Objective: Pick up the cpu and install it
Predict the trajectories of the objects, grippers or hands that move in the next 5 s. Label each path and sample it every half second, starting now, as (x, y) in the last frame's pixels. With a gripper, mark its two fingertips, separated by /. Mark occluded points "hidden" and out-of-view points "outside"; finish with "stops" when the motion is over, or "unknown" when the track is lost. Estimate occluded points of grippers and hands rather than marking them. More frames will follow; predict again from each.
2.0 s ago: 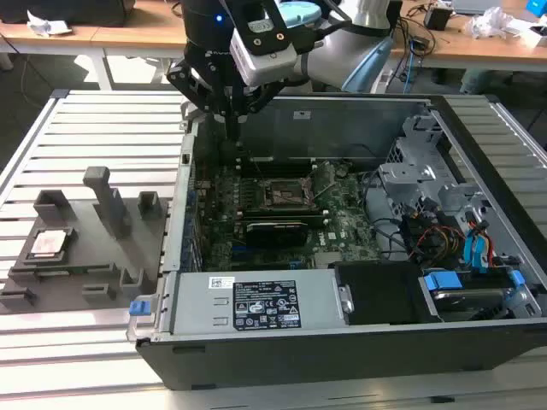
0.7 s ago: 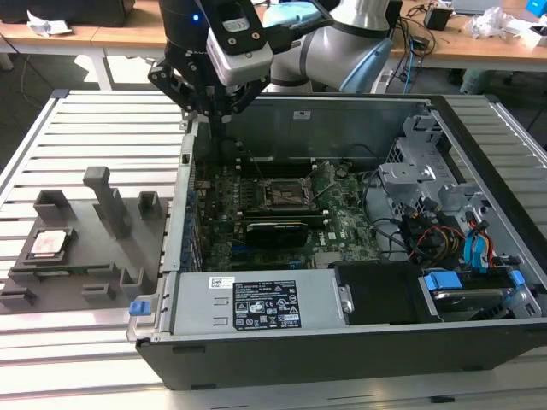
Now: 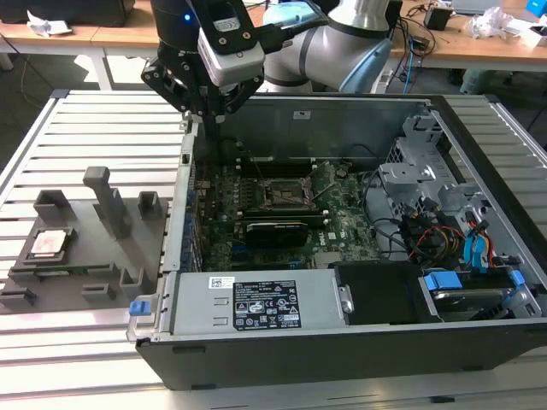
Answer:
gripper: (215, 137)/(214, 137) (211, 137)/(211, 137) (207, 137)/(207, 137) (201, 137)/(201, 137) (192, 137)/(192, 137) (188, 137)/(187, 137) (182, 137)/(182, 137) (177, 137)/(177, 137) (170, 138)/(169, 138) (162, 138)/(162, 138) (157, 138)/(157, 138)

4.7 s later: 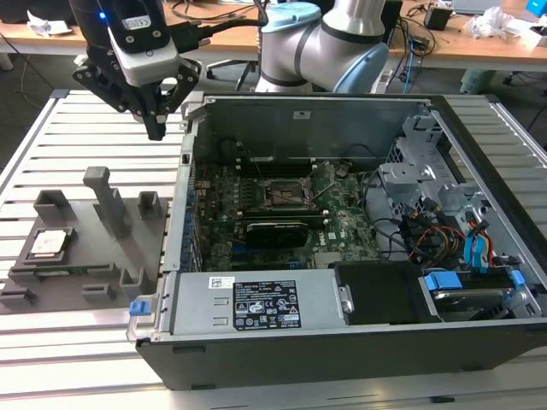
gripper: (160, 138)/(159, 138) (155, 138)/(155, 138) (151, 138)/(151, 138) (147, 138)/(147, 138) (140, 138)/(140, 138) (134, 138)/(134, 138) (130, 138)/(129, 138) (126, 138)/(126, 138) (122, 138)/(121, 138) (118, 138)/(118, 138) (114, 138)/(113, 138)

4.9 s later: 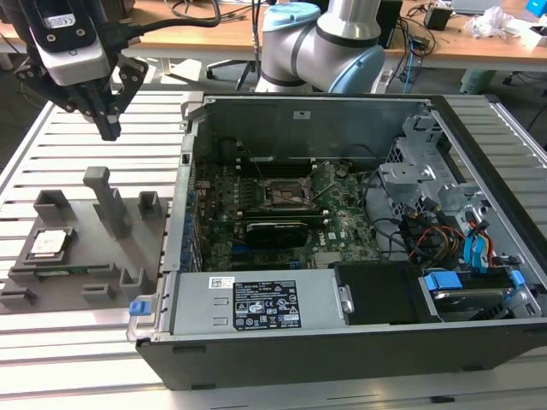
gripper: (115, 138)/(114, 138) (111, 138)/(110, 138) (105, 138)/(104, 138) (95, 138)/(94, 138) (88, 138)/(87, 138) (82, 139)/(81, 139) (77, 139)/(76, 139) (71, 139)/(71, 139) (67, 139)/(66, 139) (58, 139)/(57, 139) (50, 139)/(50, 139)

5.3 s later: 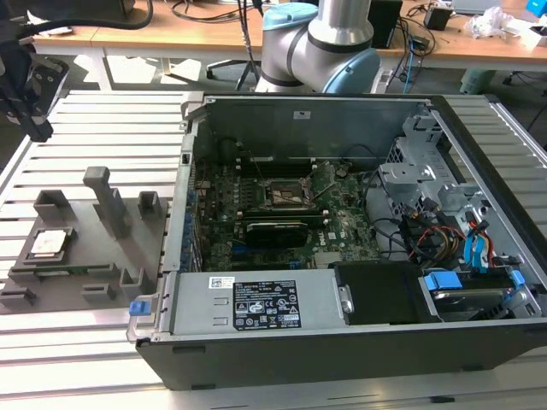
gripper: (47, 139)/(46, 139) (39, 140)/(38, 139) (32, 140)/(32, 140) (24, 140)/(24, 140) (17, 140)/(16, 140) (10, 140)/(9, 140) (4, 140)/(3, 140) outside outside outside outside

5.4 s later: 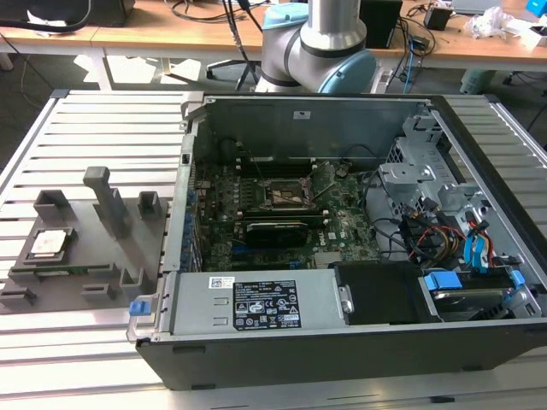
gripper: outside outside outside outside (4, 140)/outside (3, 144)/outside (5, 145)/outside (6, 147)/outside (7, 150)/outside stops

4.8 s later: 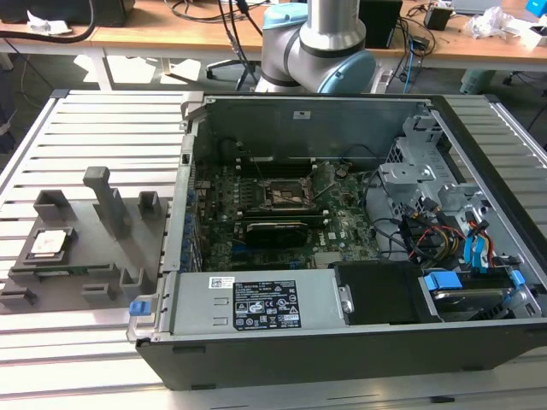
gripper: (9, 151)/outside (10, 152)/outside (10, 153)/outside (12, 155)/outside (12, 156)/outside (13, 157)/outside (13, 158)/outside stops

